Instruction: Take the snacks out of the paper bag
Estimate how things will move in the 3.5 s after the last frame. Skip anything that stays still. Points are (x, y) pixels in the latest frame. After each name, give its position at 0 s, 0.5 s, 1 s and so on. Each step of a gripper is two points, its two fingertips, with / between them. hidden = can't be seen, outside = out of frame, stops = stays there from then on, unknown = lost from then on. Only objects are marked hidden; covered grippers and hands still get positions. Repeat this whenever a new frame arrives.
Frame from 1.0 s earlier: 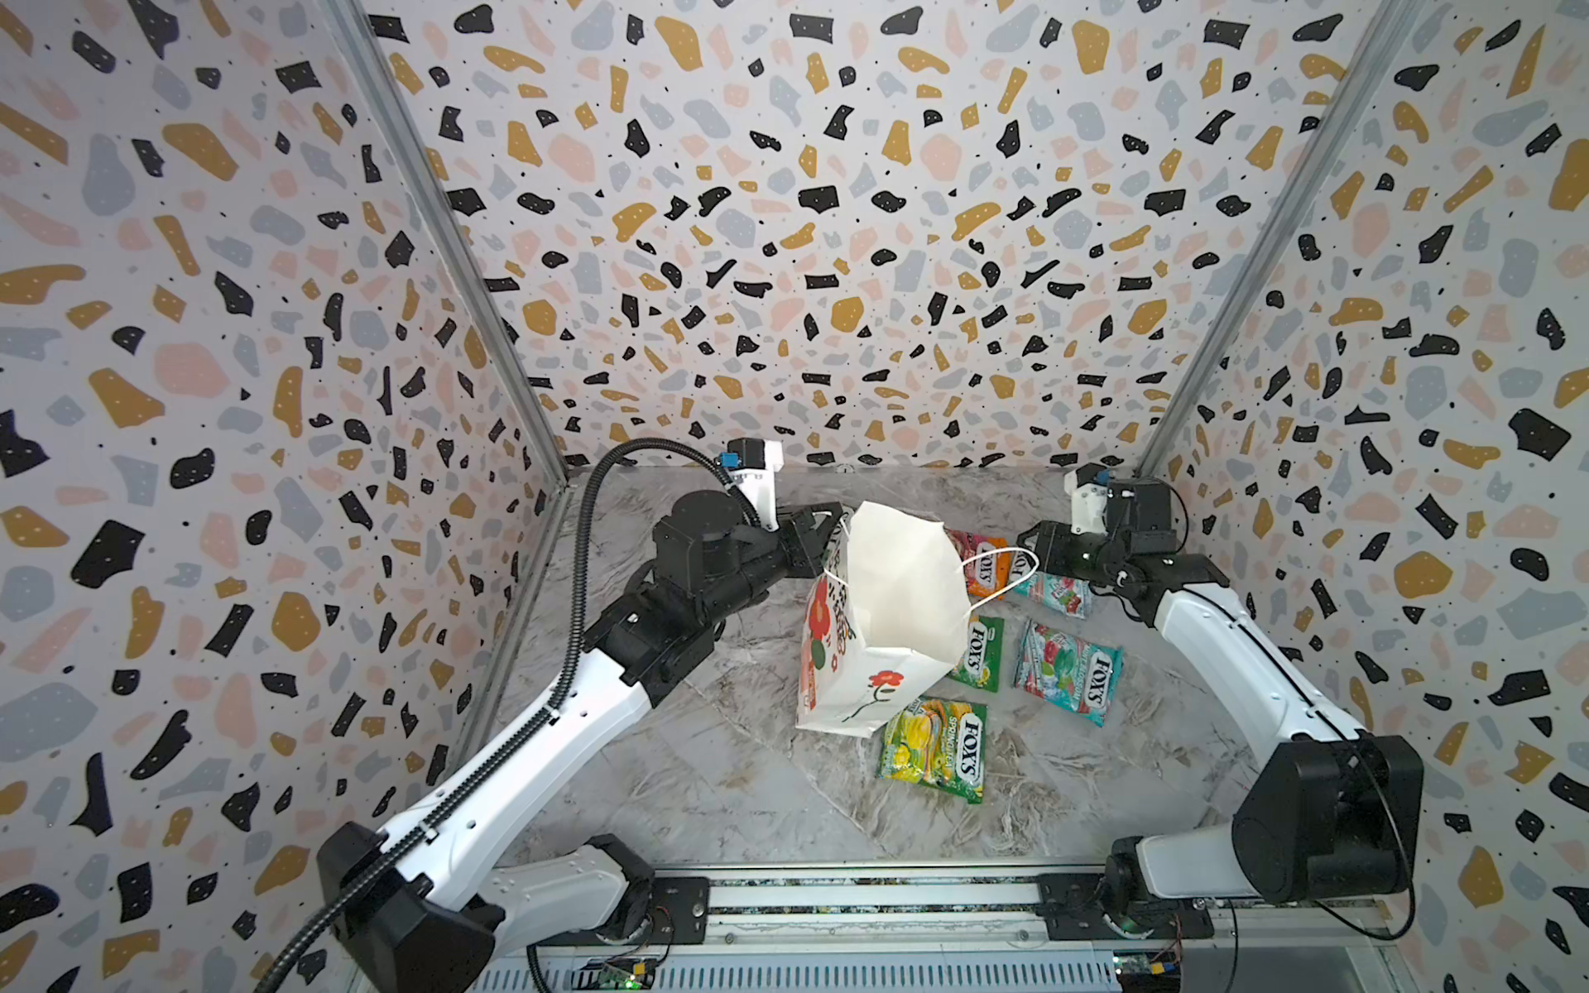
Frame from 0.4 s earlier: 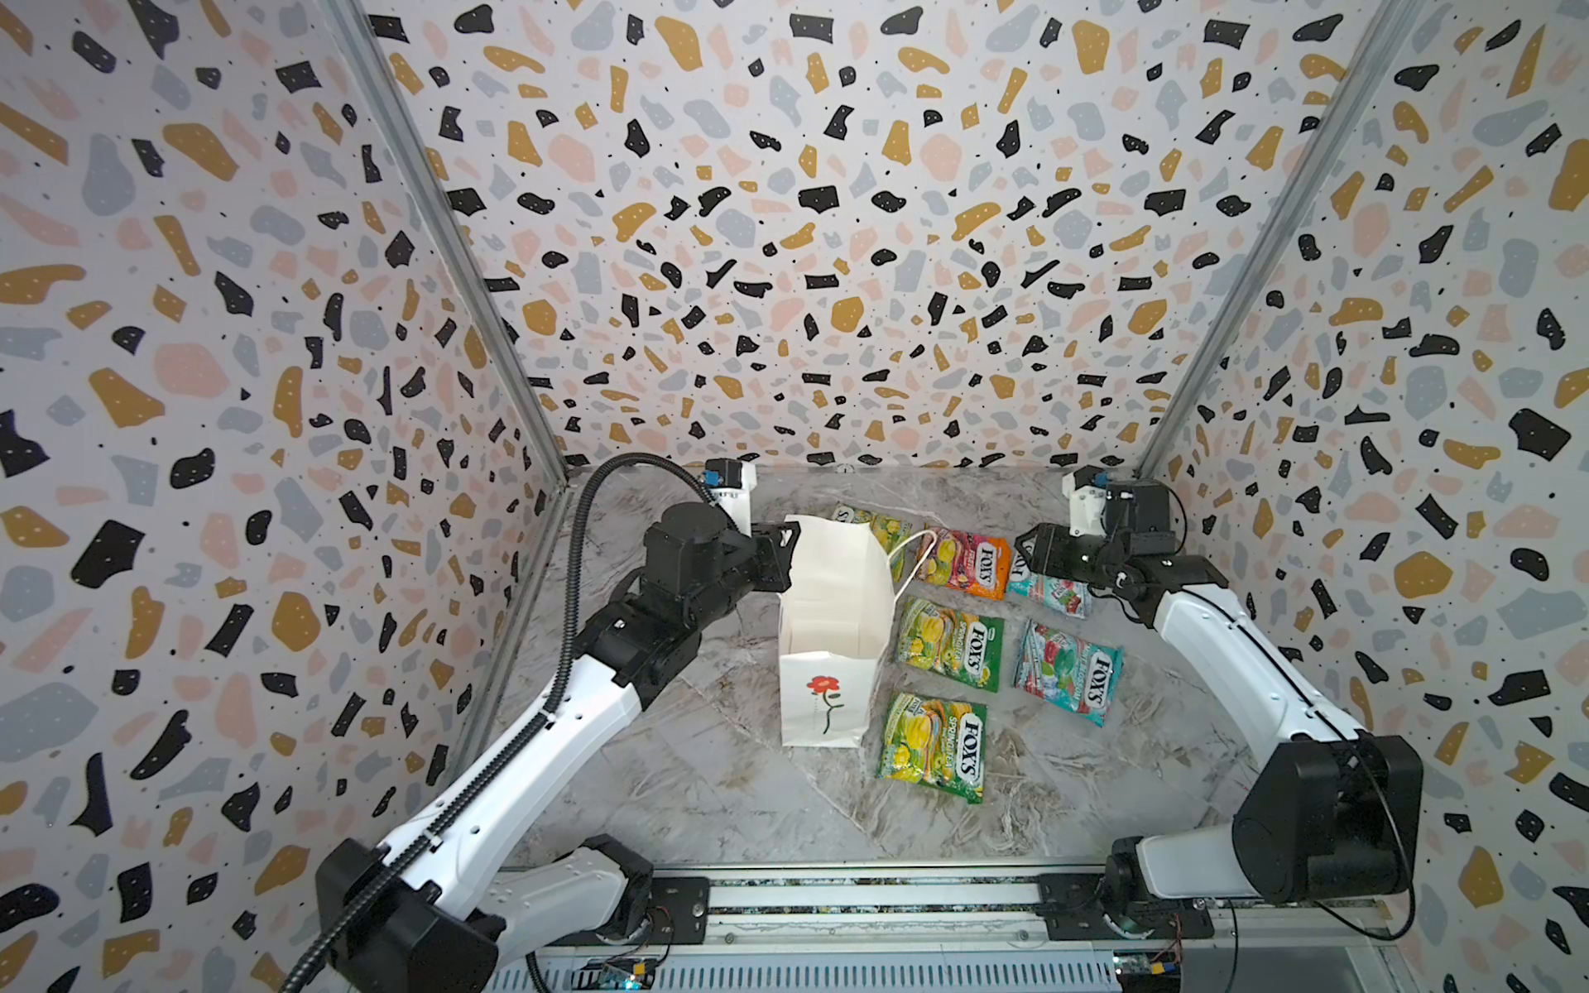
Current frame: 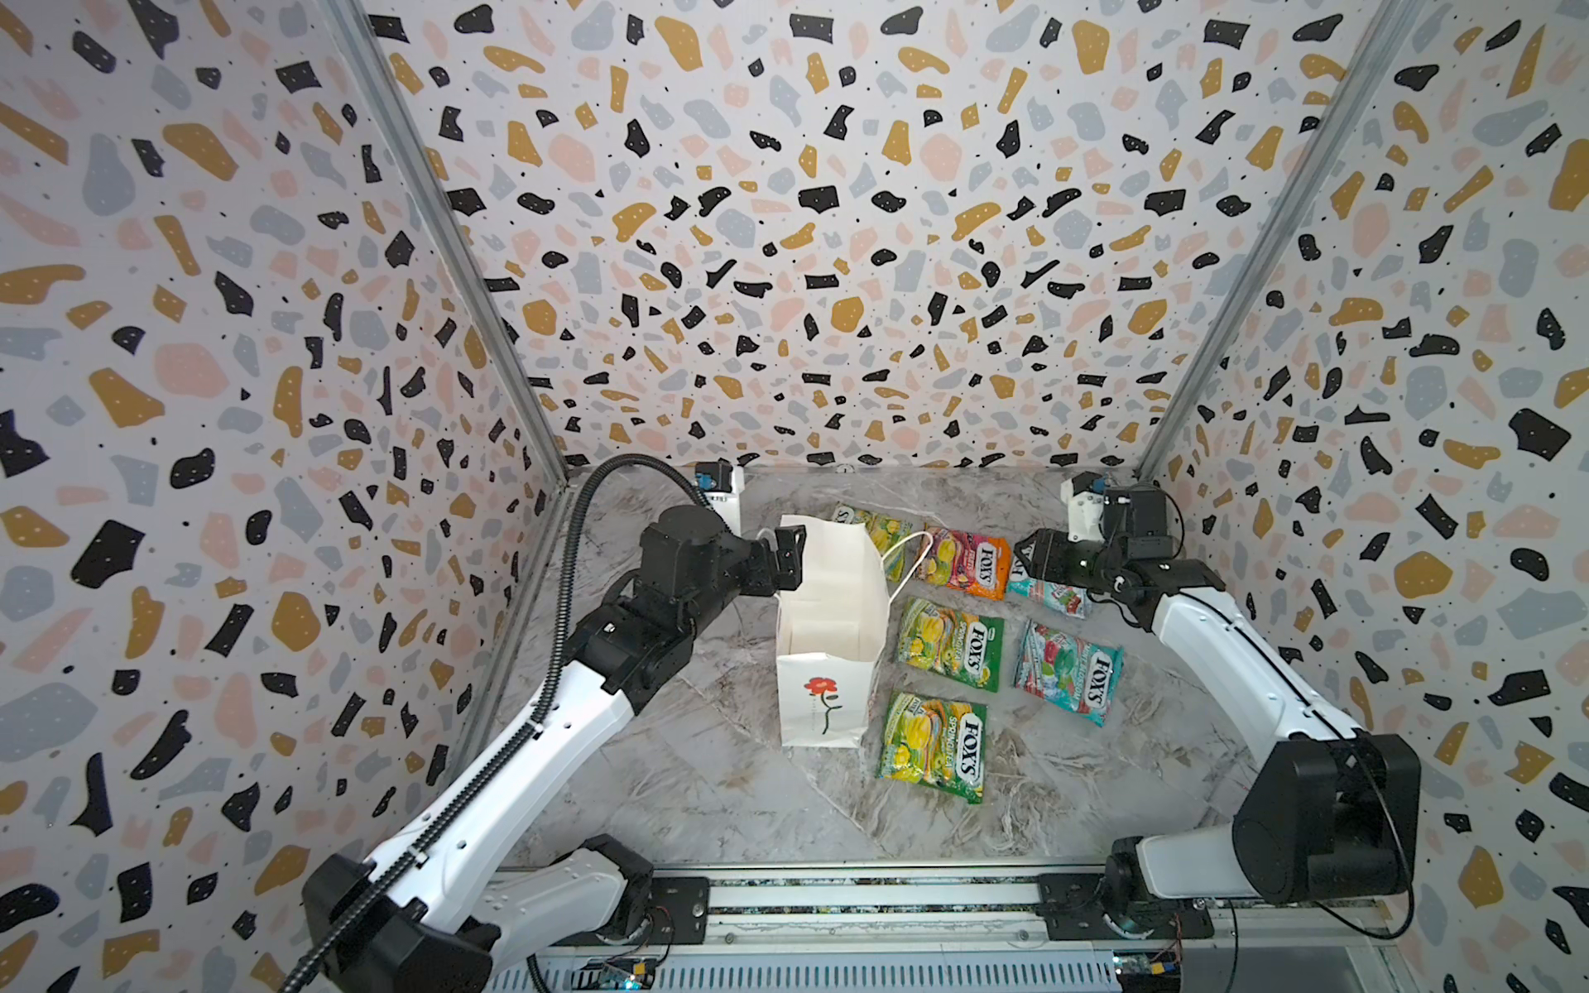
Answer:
robot's left gripper: (734, 529)/(803, 532) (657, 501)/(740, 500) (575, 587)/(653, 554) (590, 625)/(660, 594) (576, 631)/(644, 609) (590, 629)/(659, 614) stops
robot's right gripper: (1016, 548)/(1044, 553) (1046, 563)/(1078, 570) (1079, 598)/(1114, 608) (1086, 593)/(1122, 604) (1085, 610)/(1124, 620) (1080, 607)/(1122, 615) (1056, 609)/(1116, 616) (1054, 608)/(1118, 615)

